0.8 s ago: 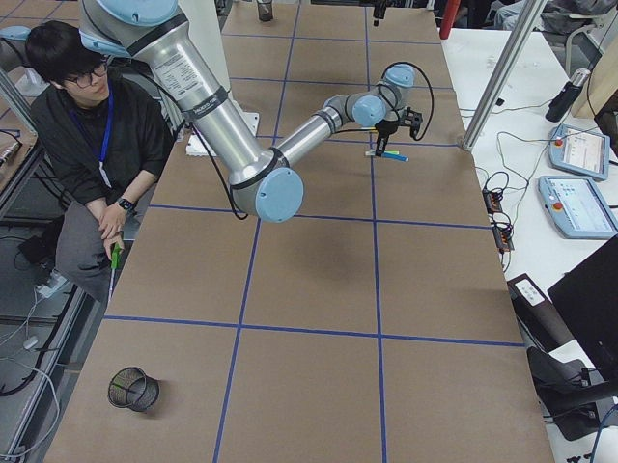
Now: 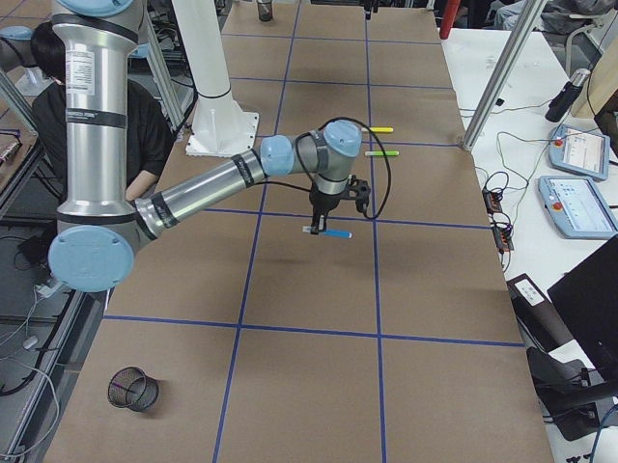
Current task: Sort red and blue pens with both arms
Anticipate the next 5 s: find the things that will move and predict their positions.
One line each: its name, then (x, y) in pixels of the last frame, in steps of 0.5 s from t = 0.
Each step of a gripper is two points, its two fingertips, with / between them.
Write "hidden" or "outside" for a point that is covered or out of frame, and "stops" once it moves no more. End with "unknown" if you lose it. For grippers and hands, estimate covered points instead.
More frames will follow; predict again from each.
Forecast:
blue pen: (327, 232) (283, 256) (238, 280) (199, 300) (173, 311) (148, 322) hidden hidden hidden hidden hidden
robot's right gripper: (310, 233)/(310, 238) (255, 269)/(253, 275) (206, 287)/(204, 293) (189, 279)/(186, 286) (169, 294)/(165, 301) (140, 308)/(135, 315) (123, 325)/(117, 331) (113, 350)/(107, 356) (106, 354)/(100, 360) (103, 355)/(97, 361) (104, 363)/(98, 368)

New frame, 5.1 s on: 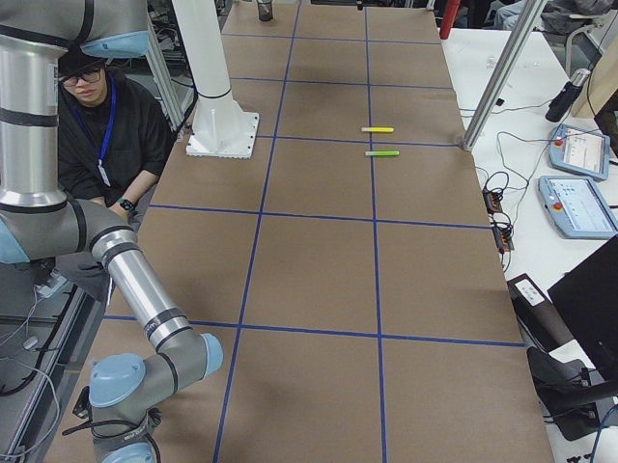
robot's left gripper: (369, 7)/(360, 13) (367, 7)/(358, 13) (367, 7)/(358, 13) (367, 6)/(358, 13) (367, 7)/(358, 13) (363, 6)/(355, 13) (362, 5)/(355, 13) (358, 7)/(353, 15) (357, 5)/(353, 13) (355, 1)/(352, 10) outside
robot's right gripper: (104, 364)/(98, 370) (105, 366)/(98, 372) (110, 364)/(95, 377) (128, 368)/(95, 400) (167, 393)/(136, 432) (228, 398)/(202, 442) (306, 345)/(291, 389) (337, 310)/(336, 352) (364, 297)/(368, 334) (357, 284)/(360, 319) (343, 293)/(344, 328)

